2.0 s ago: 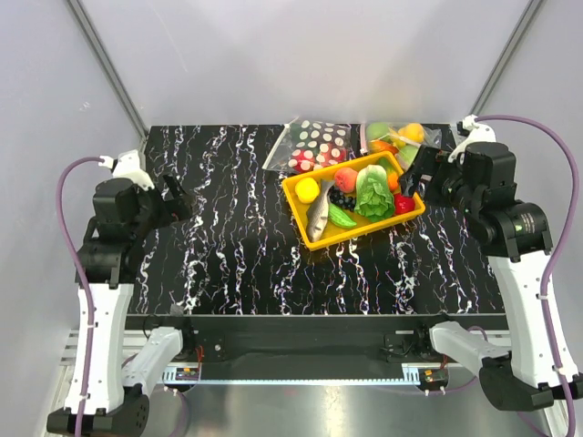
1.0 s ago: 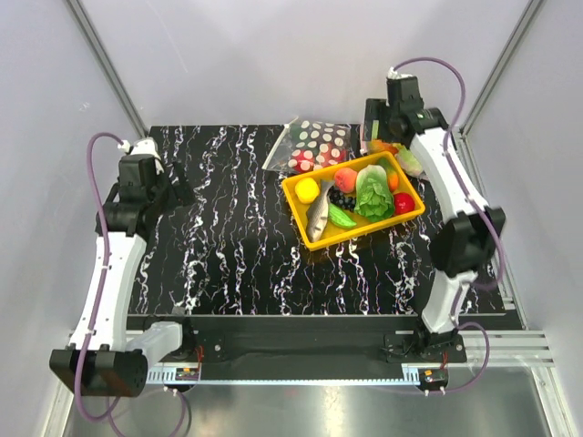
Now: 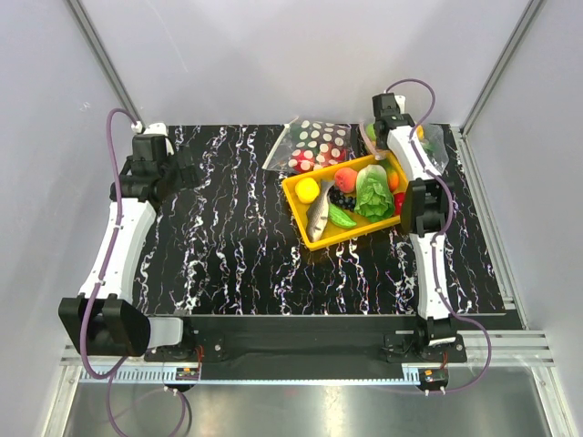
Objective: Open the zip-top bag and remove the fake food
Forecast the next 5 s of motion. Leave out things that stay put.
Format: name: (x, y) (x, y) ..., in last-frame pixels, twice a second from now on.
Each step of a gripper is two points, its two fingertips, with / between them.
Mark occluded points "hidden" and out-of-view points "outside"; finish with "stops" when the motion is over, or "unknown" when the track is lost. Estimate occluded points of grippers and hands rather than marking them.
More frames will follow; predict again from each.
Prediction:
clear zip-top bag of fake food with pink zipper: (407, 146) (408, 132) (420, 151) (416, 214) (389, 252) (362, 250) (352, 240) (352, 243) (347, 255) (343, 267) (341, 275)
robot's left gripper: (158, 185)/(191, 177) (161, 181)/(194, 174) (164, 174)/(198, 167) (240, 191)/(271, 200) (317, 231)/(341, 263) (334, 217)/(355, 248) (332, 220)/(351, 249) (346, 237)/(346, 238) (343, 249)/(343, 250) (343, 266)/(343, 267) (339, 258)/(339, 259)
robot's right gripper: (389, 148)/(397, 148) (412, 135)/(412, 135) (443, 110)/(443, 110) (432, 201)/(432, 201) (397, 239)/(397, 239) (368, 233)/(368, 233) (356, 224)/(356, 224) (353, 226)/(353, 226) (355, 230)/(369, 230) (357, 246)/(369, 236) (352, 253)/(360, 239)

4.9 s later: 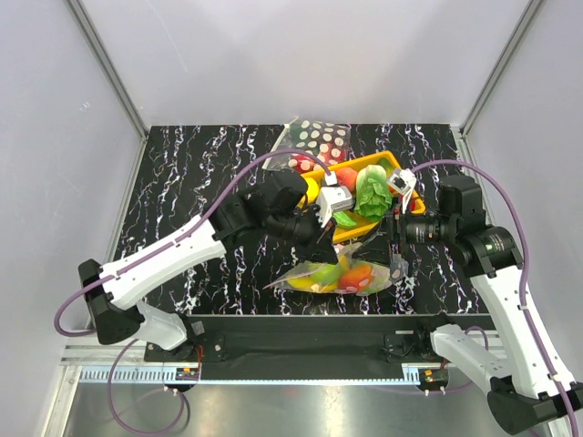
robot's left gripper: (337, 259)/(338, 259) (342, 259)/(342, 260) (340, 254)/(344, 263) (344, 249)/(349, 259) (345, 255)/(345, 255) (338, 252)/(339, 252) (329, 252)/(329, 252) (324, 258)/(325, 258) (328, 255)/(329, 256) stops
robot's right gripper: (353, 253)/(361, 240) (347, 256)/(354, 240) (347, 254)/(347, 254) (348, 254)/(348, 254) (347, 252)/(347, 252) (343, 247)/(343, 247) (342, 242)/(342, 241) (339, 241)/(342, 234) (337, 253)/(339, 247) (333, 256)/(335, 253) (330, 248)/(330, 248)

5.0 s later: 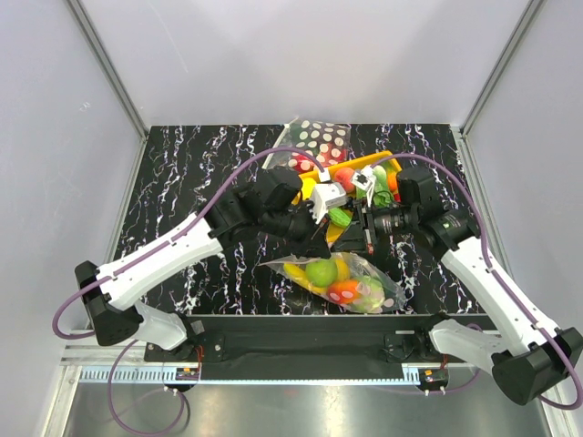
robot's left gripper: (330, 254)/(331, 255) (331, 252)/(331, 253) (329, 247)/(329, 248) (316, 256)/(316, 257) (311, 260)/(311, 261) (317, 255)/(317, 256) (321, 255)/(321, 256) (320, 255)/(320, 255) (327, 245)/(327, 246) (325, 243)/(326, 243) (310, 257)/(310, 257)
robot's right gripper: (330, 248)/(330, 248) (334, 248)/(334, 248) (335, 242)/(335, 242) (340, 230)/(340, 230) (342, 232)/(345, 229) (330, 254)/(336, 244) (323, 247)/(327, 241) (324, 245)/(324, 245) (336, 232)/(336, 232) (350, 218)/(350, 218) (367, 198)/(367, 198)

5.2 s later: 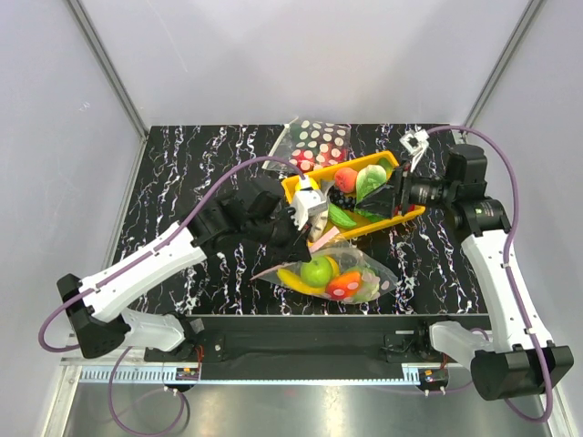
clear zip-top bag of fake food with pink zipper: (332, 273) (333, 273) (335, 272) (338, 269) (342, 264) (346, 258) (346, 258) (362, 262) (361, 268) stops
robot's left gripper: (310, 256)/(310, 257) (318, 253)/(319, 253) (325, 251)/(326, 252) (325, 251)/(325, 252) (316, 251)/(316, 251) (295, 261)/(295, 261) (285, 255)/(290, 261) (322, 217)/(337, 232) (336, 227)/(348, 239) (337, 233)/(349, 243) (339, 234)/(351, 244)
robot's right gripper: (357, 205)/(363, 198) (338, 237)/(343, 227) (329, 239)/(329, 239) (331, 240)/(331, 240) (350, 223)/(350, 223) (360, 214)/(360, 214) (364, 216)/(364, 216) (370, 232)/(370, 232) (369, 243)/(369, 243) stops

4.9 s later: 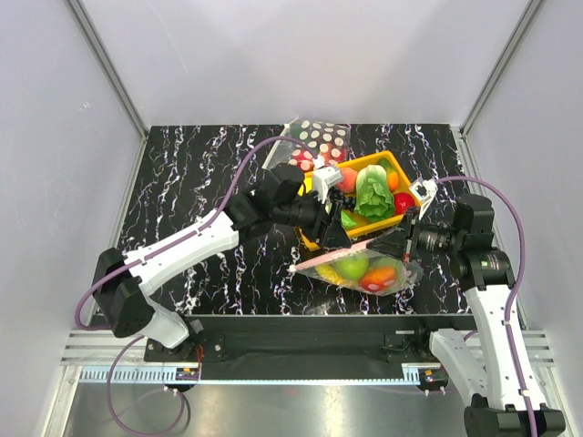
clear zip-top bag of fake food with pink zipper: (361, 268) (361, 268) (361, 270) (358, 272) (345, 261) (338, 266) (342, 269) stops
robot's left gripper: (339, 234)/(351, 244) (341, 237)/(351, 245) (356, 265)/(360, 271) (358, 269)/(358, 269) (338, 245)/(338, 245) (354, 247)/(354, 247) (357, 249)/(357, 249) stops
robot's right gripper: (368, 244)/(368, 244) (367, 244)/(367, 244) (367, 243)/(367, 243) (368, 240)/(370, 238) (379, 220)/(393, 214) (376, 222)/(387, 220) (372, 228)/(381, 229) (369, 223)/(378, 225) (360, 223)/(369, 225) stops

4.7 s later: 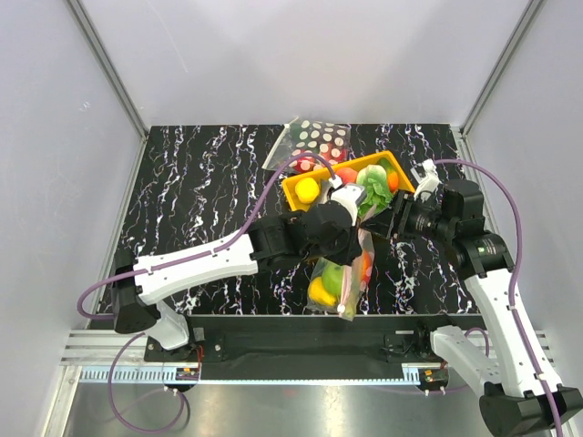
robot's left gripper: (360, 251)/(360, 251) (359, 252)/(359, 252) (352, 250)/(366, 255) (338, 246)/(349, 248) (341, 247)/(351, 249) (349, 253)/(359, 256) (357, 255)/(357, 255) (326, 247)/(326, 247) (333, 237)/(333, 237) (337, 237)/(337, 237) (343, 236)/(343, 236)
robot's right gripper: (362, 224)/(370, 225) (365, 228)/(368, 228) (367, 230)/(367, 230) (367, 231)/(367, 231) (367, 231)/(367, 231) (367, 231)/(367, 231) (368, 233)/(368, 233) (373, 248)/(373, 248) (389, 238)/(389, 238) (387, 231)/(400, 229) (373, 236)/(381, 233)

